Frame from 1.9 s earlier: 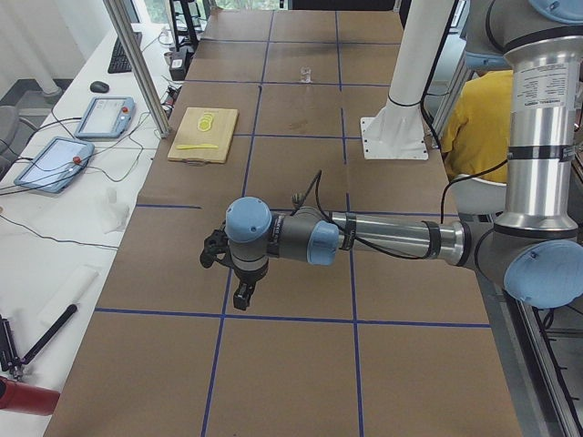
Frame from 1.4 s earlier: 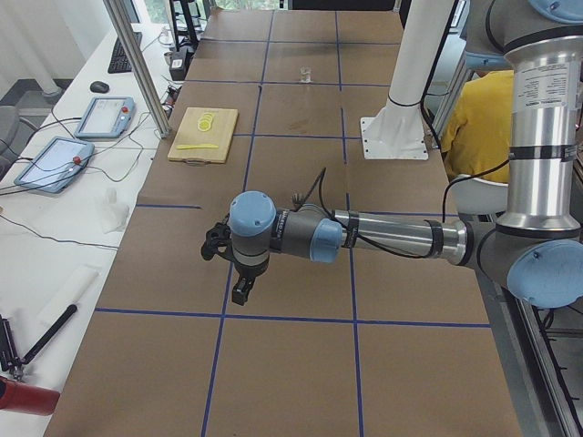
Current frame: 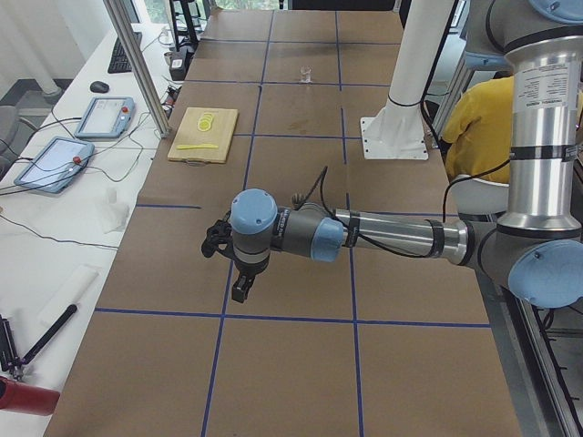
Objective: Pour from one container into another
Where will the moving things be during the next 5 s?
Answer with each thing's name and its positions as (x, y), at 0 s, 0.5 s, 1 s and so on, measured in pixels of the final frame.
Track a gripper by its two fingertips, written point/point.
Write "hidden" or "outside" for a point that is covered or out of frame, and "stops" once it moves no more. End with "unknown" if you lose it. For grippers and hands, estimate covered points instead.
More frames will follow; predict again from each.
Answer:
robot's left gripper: (243, 296)/(259, 267) (241, 294)/(257, 265) (241, 295)/(256, 265) (249, 300)/(259, 268) (251, 300)/(261, 268) (248, 289)/(259, 259) (237, 257)/(251, 229) (237, 223)/(251, 200) (257, 199)/(263, 178) (279, 193)/(281, 172) (292, 195)/(291, 175)

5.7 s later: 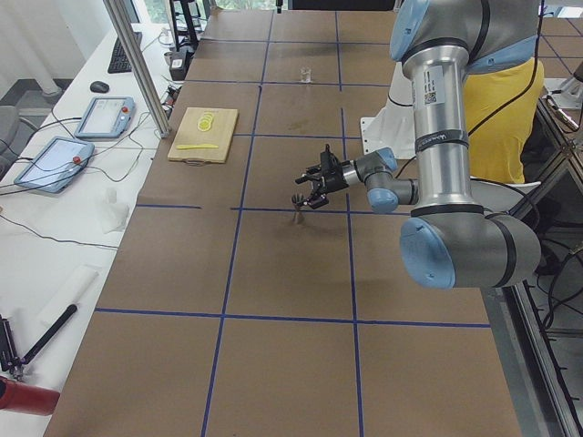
robot's left gripper: (297, 205)/(296, 184) (300, 210)/(300, 190) (300, 213)/(300, 193) (299, 219)/(299, 200) (299, 221)/(298, 204) (298, 221)/(297, 205) (296, 221)/(295, 205) (294, 219)/(294, 207) (293, 216)/(293, 210) (291, 214)/(291, 209) (291, 203)/(291, 198)

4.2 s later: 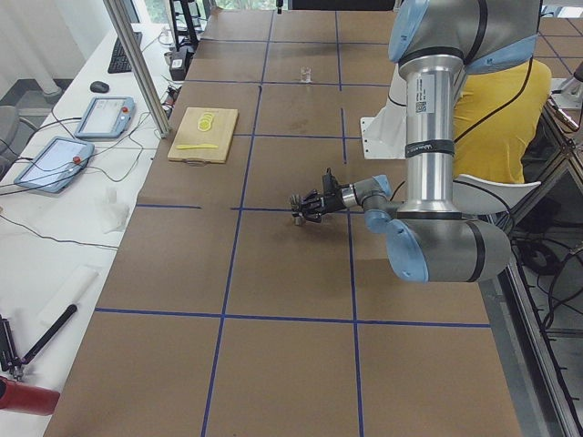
steel jigger: (296, 209) (295, 206) (296, 197) (297, 186) (298, 159) (296, 141) (293, 131) (290, 122) (286, 117) (282, 113) (280, 109)
robot's left gripper: (292, 215)/(292, 210) (291, 212)/(291, 207) (291, 200)/(292, 196) (291, 192)/(293, 188) (292, 163)/(294, 159) (292, 140)/(294, 137) (288, 132)/(290, 129) (286, 125)/(288, 122) (282, 118)/(285, 115) (277, 114)/(280, 112) (276, 112)/(279, 110)
robot's right gripper: (280, 17)/(279, 11) (280, 17)/(279, 11) (278, 17)/(276, 10) (278, 19)/(275, 13) (279, 18)/(275, 12) (285, 26)/(281, 21) (296, 44)/(295, 40) (308, 63)/(308, 57) (311, 66)/(311, 58) (315, 68)/(315, 60) (315, 70)/(314, 61)

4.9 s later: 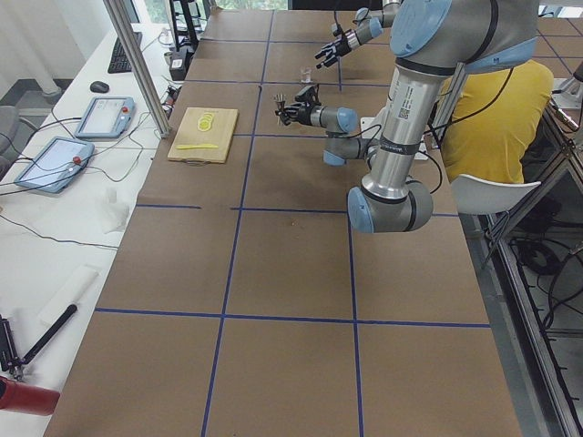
robot's right gripper: (315, 70)/(315, 61) (314, 71)/(313, 62) (313, 75)/(312, 65) (314, 80)/(313, 70) (313, 82)/(312, 72) (309, 82)/(309, 72) (306, 83)/(307, 73) (305, 85)/(305, 75) stops

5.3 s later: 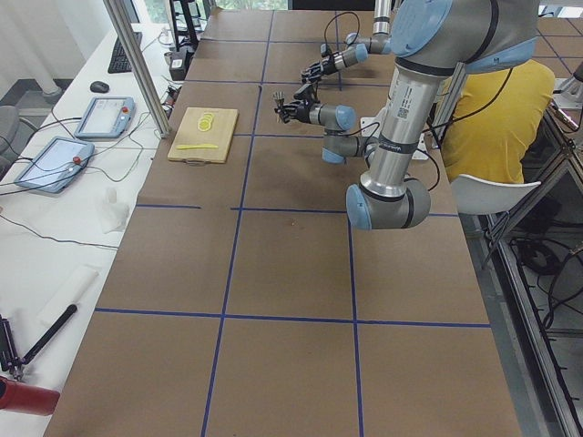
steel jigger: (279, 106) (280, 108) (281, 109) (285, 109) (293, 108) (301, 107) stops
small clear glass beaker: (305, 76) (304, 73) (304, 70) (303, 68) (302, 67) (302, 66) (301, 67) (300, 68) stops
robot's left gripper: (276, 111)/(279, 108) (276, 110)/(279, 108) (276, 111)/(279, 109) (281, 114)/(284, 111) (289, 112)/(292, 110) (298, 110)/(302, 108) (302, 109)/(305, 107) (303, 106)/(307, 104) (304, 105)/(307, 103) (303, 105)/(307, 103) (298, 106)/(302, 105)
robot's right gripper: (301, 83)/(302, 78) (301, 82)/(301, 77) (300, 79)/(300, 73) (298, 79)/(297, 74) (299, 75)/(297, 70) (299, 74)/(296, 68) (298, 78)/(295, 70) (297, 79)/(294, 71) (294, 77)/(292, 69) stops

